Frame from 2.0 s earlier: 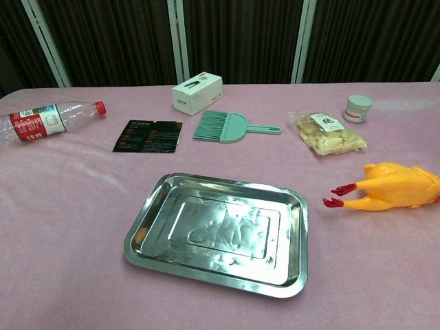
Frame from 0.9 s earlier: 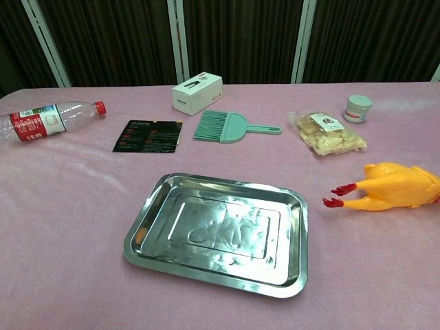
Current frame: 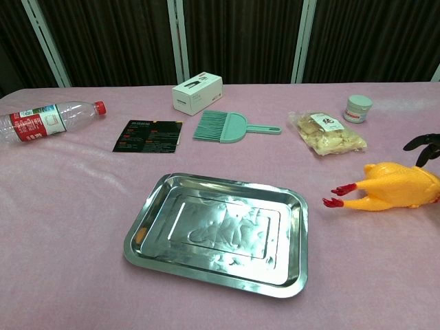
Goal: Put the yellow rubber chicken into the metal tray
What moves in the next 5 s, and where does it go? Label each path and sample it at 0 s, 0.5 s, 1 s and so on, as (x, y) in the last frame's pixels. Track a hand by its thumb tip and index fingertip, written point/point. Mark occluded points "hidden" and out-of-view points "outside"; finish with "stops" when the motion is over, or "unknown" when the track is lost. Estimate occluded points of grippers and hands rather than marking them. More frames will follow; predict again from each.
yellow rubber chicken: (411, 188) (411, 188) (411, 188) (408, 184) (403, 173) (397, 155) (381, 122) (329, 115) (289, 112) (277, 100) (275, 98)
left robot hand: outside outside outside outside outside outside (9, 129)/(52, 43) (133, 113)/(169, 40) (221, 130)/(250, 58) (247, 121)/(263, 64) (253, 102)/(261, 59)
right robot hand: (439, 196)/(404, 149) (439, 205)/(419, 167) (438, 201)/(422, 171) (431, 197)/(418, 169) (429, 188)/(420, 161) (427, 173)/(418, 144) (411, 143)/(404, 106) (362, 136)/(353, 98) (318, 130)/(311, 95) (306, 119)/(302, 84) (306, 118)/(304, 82)

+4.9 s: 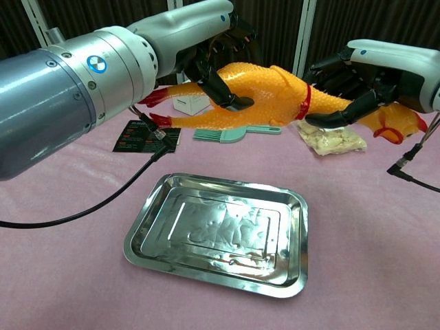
yellow rubber chicken: (276, 99) (274, 96) (282, 85) (286, 85) (283, 94) (283, 99) (286, 103) (283, 106) (280, 105) (278, 103) (280, 101)
left robot hand: (253, 102)/(261, 58) (255, 100)/(261, 60) (253, 104)/(258, 47) (253, 105)/(256, 45) (252, 105)/(254, 55) (251, 111)/(252, 57) (253, 113)/(256, 52) (256, 113)/(259, 62) (256, 111)/(260, 67) (253, 110)/(255, 61) (248, 115)/(253, 38)
right robot hand: (305, 119)/(302, 82) (309, 113)/(309, 80) (312, 110)/(315, 75) (312, 115)/(316, 79) (309, 125)/(311, 88) (310, 128)/(310, 90) (313, 135)/(312, 95) (311, 136)/(309, 97) (309, 138)/(310, 97) (310, 140)/(315, 95) (312, 140)/(317, 95)

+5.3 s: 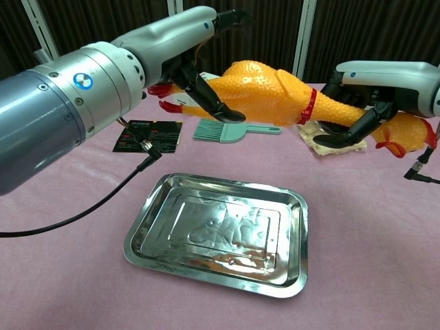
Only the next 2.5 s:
yellow rubber chicken: (282, 100) (275, 136) (241, 191) (233, 212) stops
left robot hand: (245, 118)/(252, 23) (151, 86)/(130, 8) (63, 100)/(64, 13) (46, 112)/(55, 27) (39, 107)/(44, 23) outside
right robot hand: (313, 140)/(319, 95) (307, 172)/(309, 128) (278, 218)/(273, 180) (277, 238)/(244, 184) (295, 230)/(243, 162) (356, 155)/(322, 104)

